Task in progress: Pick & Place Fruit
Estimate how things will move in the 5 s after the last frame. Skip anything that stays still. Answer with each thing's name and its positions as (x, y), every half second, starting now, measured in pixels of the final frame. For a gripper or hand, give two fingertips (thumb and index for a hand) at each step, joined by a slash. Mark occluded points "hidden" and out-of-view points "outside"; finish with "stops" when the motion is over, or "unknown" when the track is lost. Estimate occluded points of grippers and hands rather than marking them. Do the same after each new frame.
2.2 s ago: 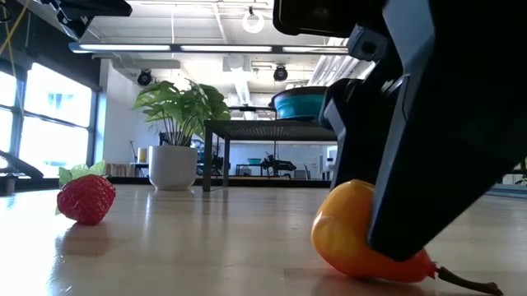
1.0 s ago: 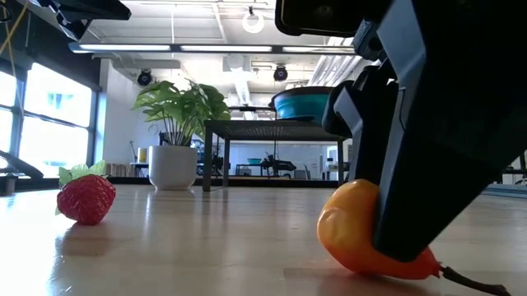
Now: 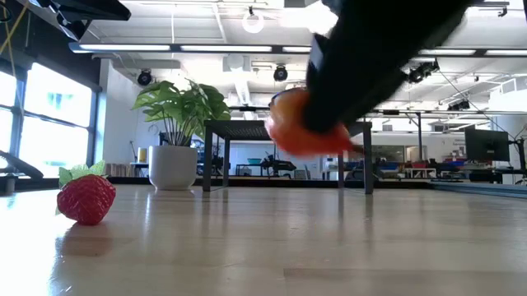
orange pepper: (309, 124) (272, 21) hidden (296, 30) (310, 54) (320, 74) hidden hidden hidden hidden hidden
robot's left gripper: (131, 13)/(131, 13) (129, 12)/(129, 12) (130, 10)/(130, 10) (129, 10)/(129, 10) (130, 11)/(130, 11) (130, 11)/(130, 11) (130, 11)/(130, 11) (130, 11)/(130, 11) (128, 16)/(128, 16) (118, 13)/(118, 13) (101, 6)/(101, 6)
robot's right gripper: (316, 147)/(311, 162) (257, 6)/(262, 32) outside (284, 15)/(291, 21) (301, 51)/(307, 55) (317, 72)/(323, 75) (314, 91)/(320, 93) (308, 83)/(316, 87) (307, 42)/(317, 53) outside outside

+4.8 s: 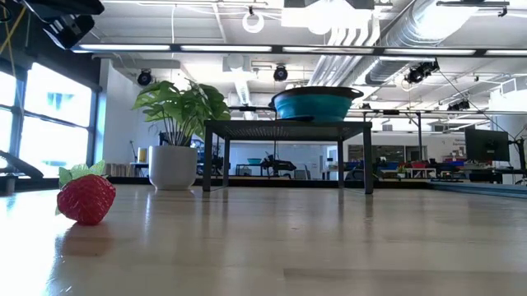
robot's left gripper: (103, 6)/(103, 6) (99, 12)/(99, 12) (99, 12)/(99, 12) (99, 13)/(99, 13) (99, 16)/(99, 16) (98, 23)/(98, 23) stops
robot's right gripper: outside outside outside outside outside outside outside/(376, 43) outside/(420, 145) outside/(402, 160) outside/(438, 255) outside/(454, 279)

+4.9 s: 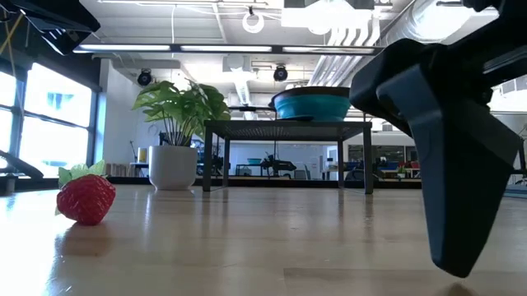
small round red fruit: hidden hidden hidden hidden hidden hidden hidden hidden (288, 20) (305, 54) (318, 71)
robot's left gripper: (98, 24)/(98, 24) (98, 24)/(98, 24) (98, 24)/(98, 24) (97, 24)/(97, 24) (96, 30)/(96, 30) (96, 30)/(96, 30) (96, 29)/(96, 29) (117, 30)/(117, 30) (120, 30)/(120, 30) (122, 35)/(122, 35) (124, 35)/(124, 35)
robot's right gripper: outside/(455, 281) outside outside outside outside/(507, 136) outside outside outside (278, 8)/(286, 13) (302, 57)/(310, 60) (317, 73)/(324, 74)

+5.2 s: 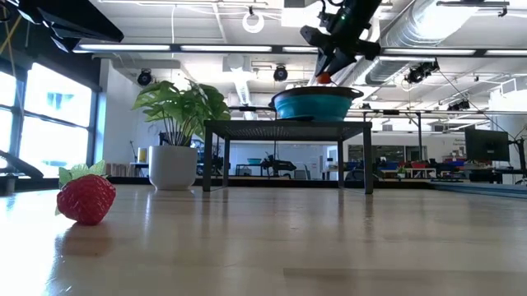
robot's left gripper: (124, 35)/(124, 35) (124, 34)/(124, 34) (124, 34)/(124, 34) (124, 34)/(124, 34) (124, 34)/(124, 34) (110, 30)/(110, 30) (74, 13)/(74, 13) (76, 1)/(76, 1) outside stops
robot's right gripper: (319, 75)/(326, 76) (317, 75)/(329, 78) (306, 45)/(317, 50) (288, 1)/(294, 9) outside outside outside outside outside outside outside

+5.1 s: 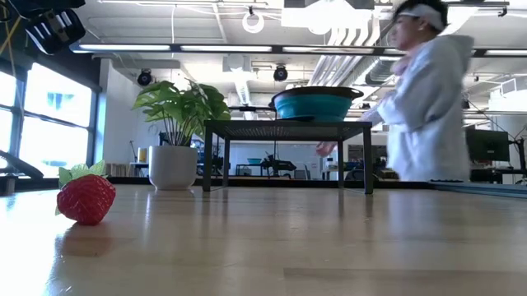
hand on the left: (317, 147)/(318, 154) (291, 166)/(292, 175) outside (53, 95)/(45, 101) outside outside outside outside outside outside outside
robot's left gripper: outside (92, 3)/(92, 3) outside (82, 32)/(82, 32) (82, 42)/(78, 37) (94, 57)/(64, 10) (78, 113)/(57, 73) (73, 161)/(51, 131) (83, 122)/(21, 88) (130, 123)/(81, 108) (127, 155)/(65, 144)

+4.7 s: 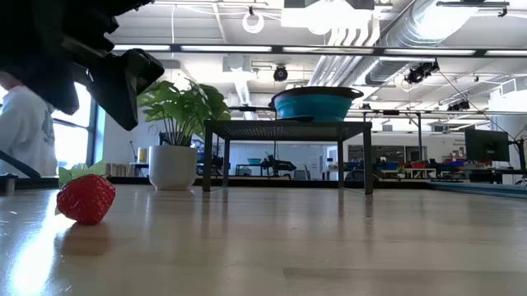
red strawberry: (86, 196) (86, 196) (75, 196) (71, 195) (78, 195) (81, 185) (84, 174) (175, 84) hidden hidden hidden
hand on the left: outside outside outside outside outside outside outside (103, 116)/(108, 121) (145, 125)/(149, 132) outside outside
hand on the right: outside outside outside outside outside outside outside (112, 112)/(110, 117) (142, 115)/(147, 121) outside outside
robot's left gripper: (133, 126)/(80, 109) (122, 171)/(54, 161) (107, 216)/(32, 219) (106, 217)/(31, 219) (97, 218)/(49, 219) (94, 218)/(51, 217) (103, 204)/(71, 198) (201, 82)/(194, 62) outside outside outside

